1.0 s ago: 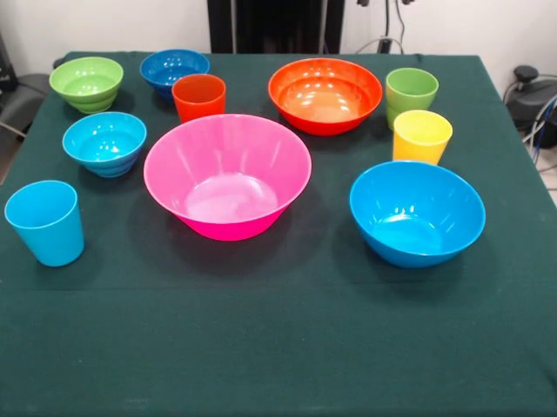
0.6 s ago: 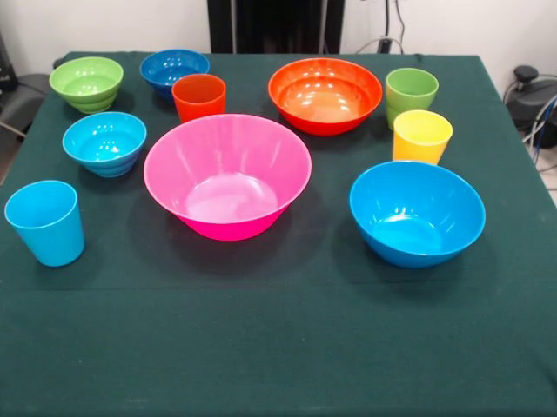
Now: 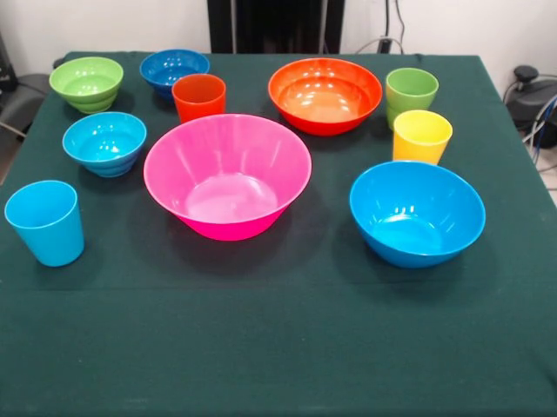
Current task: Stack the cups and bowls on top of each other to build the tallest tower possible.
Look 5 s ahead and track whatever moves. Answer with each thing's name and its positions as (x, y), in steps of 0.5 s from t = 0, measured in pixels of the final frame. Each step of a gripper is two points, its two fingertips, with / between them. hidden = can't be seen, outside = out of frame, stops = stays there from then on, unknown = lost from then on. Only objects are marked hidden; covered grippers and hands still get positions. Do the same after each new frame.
large pink bowl: (227, 176) (227, 176) (227, 176) (228, 177) (240, 200) (246, 232) (254, 246) stops
gripper: outside (296, 69)/(266, 65) (273, 145)/(243, 141) (260, 214)/(228, 209) (257, 263)/(224, 259) (268, 303)/(232, 299) (271, 313)/(234, 309) (276, 312)/(241, 308) (296, 245)/(261, 243) (309, 191)/(273, 189) (327, 167)/(291, 167)

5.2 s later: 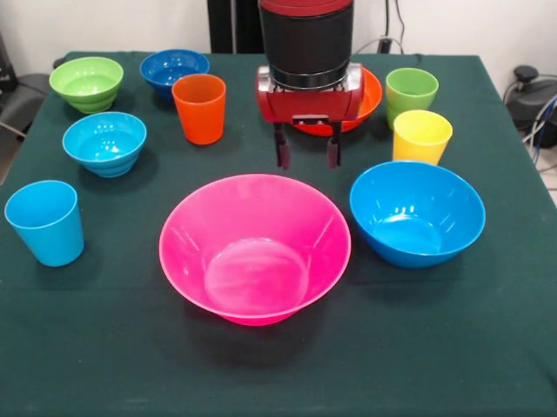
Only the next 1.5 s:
gripper: (331, 167)/(294, 168) (361, 157)/(323, 158) (432, 127)/(392, 130) (419, 172)/(380, 173)

